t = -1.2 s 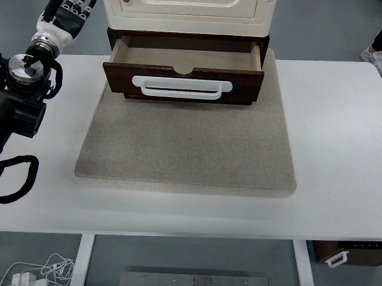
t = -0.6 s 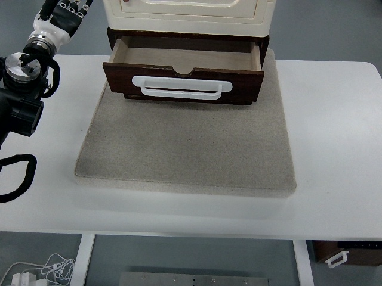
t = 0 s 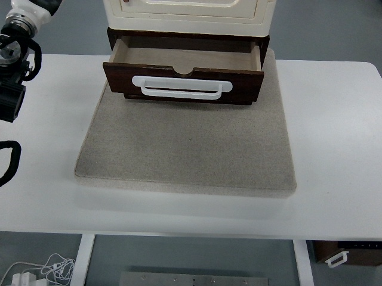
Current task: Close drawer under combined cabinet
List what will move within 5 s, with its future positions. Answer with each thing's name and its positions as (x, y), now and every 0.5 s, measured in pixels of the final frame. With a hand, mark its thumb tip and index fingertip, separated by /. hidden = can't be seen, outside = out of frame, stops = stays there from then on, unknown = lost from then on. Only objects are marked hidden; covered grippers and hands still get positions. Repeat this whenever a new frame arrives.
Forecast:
black and white robot hand: outside outside outside outside (232, 80)/(262, 23) (211, 168)/(257, 124) (182, 169)/(223, 136) (166, 154)/(202, 125) (167, 146)/(201, 117) (169, 136)/(201, 107) (168, 124)/(196, 93)

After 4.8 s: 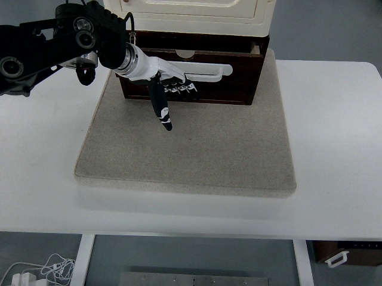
black and white robot hand: (169, 129)/(199, 99) (166, 116)/(191, 83) (163, 114)/(186, 82) (160, 109)/(182, 77) (168, 101)/(192, 68) (197, 63)/(217, 33) (224, 26)/(240, 0) outside outside outside outside

